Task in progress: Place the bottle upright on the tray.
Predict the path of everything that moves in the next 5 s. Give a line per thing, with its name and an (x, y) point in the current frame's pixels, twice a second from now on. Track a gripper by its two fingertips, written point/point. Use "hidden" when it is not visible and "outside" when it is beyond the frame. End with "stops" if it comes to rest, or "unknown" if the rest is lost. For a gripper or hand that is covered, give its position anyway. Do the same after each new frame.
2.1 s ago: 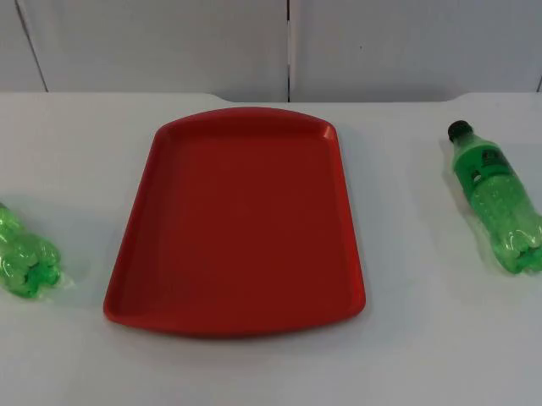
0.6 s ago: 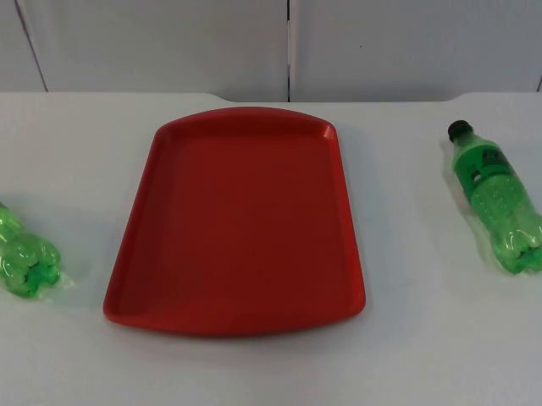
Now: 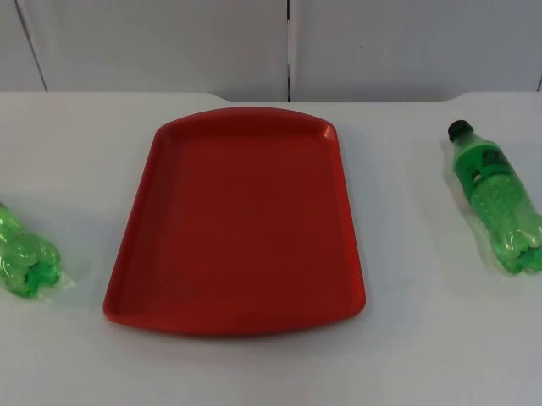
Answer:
robot's left gripper: outside outside outside outside outside/(7, 162) outside outside/(7, 189) outside/(13, 207) outside/(14, 206) outside/(15, 207) outside/(8, 209)

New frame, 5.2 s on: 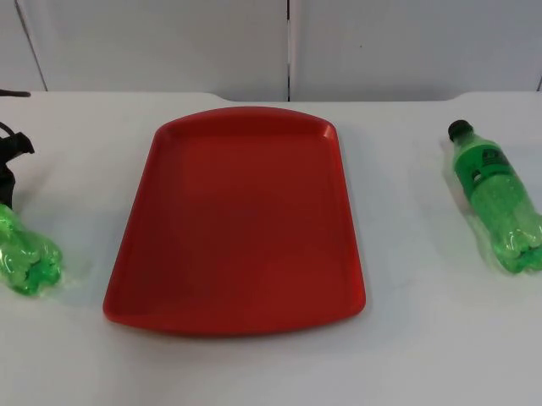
green plastic soda bottle: (2, 228) (0, 213) (0, 146) (0, 45) hidden hidden (162, 0) (205, 25) (210, 74) (213, 101) (215, 102)
robot's left gripper: outside outside/(2, 216) outside outside outside outside outside outside (207, 59)/(236, 70) (208, 74)/(237, 85) (212, 75)/(241, 89)

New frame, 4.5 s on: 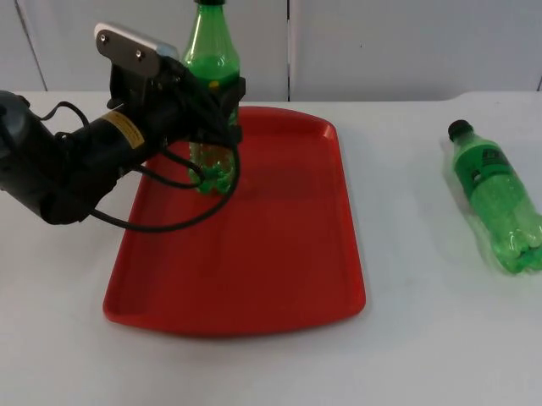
green plastic soda bottle: (213, 101) (215, 102) (207, 103) (202, 103) stops
robot's left gripper: (208, 74)/(237, 85) (212, 75)/(241, 89) (196, 64)/(250, 90) (196, 65)/(251, 91) (196, 71)/(251, 96) (180, 87)/(235, 112) (133, 116)/(195, 136) (53, 70)/(132, 86) outside outside outside

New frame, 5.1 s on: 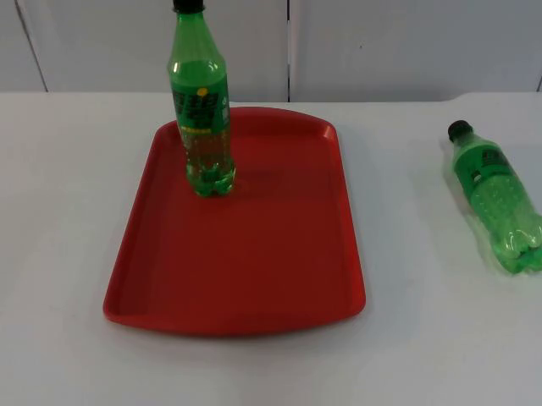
robot's right gripper: outside outside outside outside outside outside (519, 9)/outside (467, 114)/(536, 119) (452, 162)/(518, 166) (444, 177)/(507, 181) (449, 179)/(501, 182)

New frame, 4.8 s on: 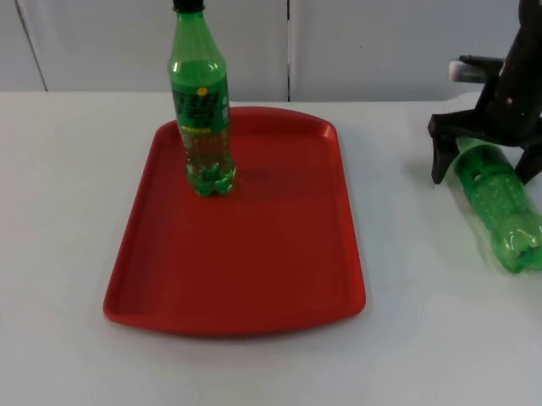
green plastic soda bottle: (497, 200) (498, 197) (492, 144) (484, 78) (417, 51) (349, 24) (296, 34) (268, 100) (266, 150) (268, 162) (263, 160)
robot's right gripper: (444, 178)/(505, 182) (454, 179)/(492, 182) (467, 85)/(507, 87) (460, 32)/(498, 34) outside outside outside (251, 91)/(269, 67) (252, 162)/(266, 136) (251, 162)/(266, 137) (255, 186)/(272, 152)

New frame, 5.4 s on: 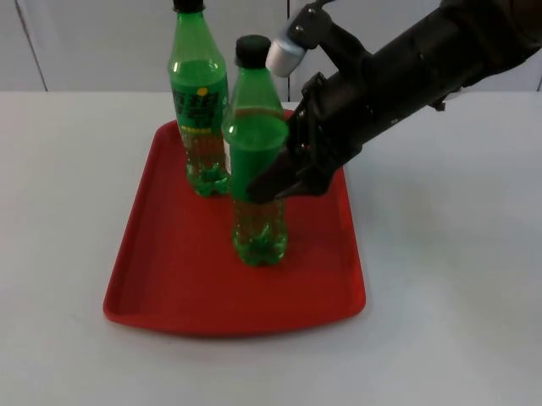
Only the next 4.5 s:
robot's right gripper: (256, 186)/(272, 152) (253, 191)/(273, 149) (263, 163)/(293, 126) (321, 154)/(353, 120) (369, 24)/outside outside outside outside stops

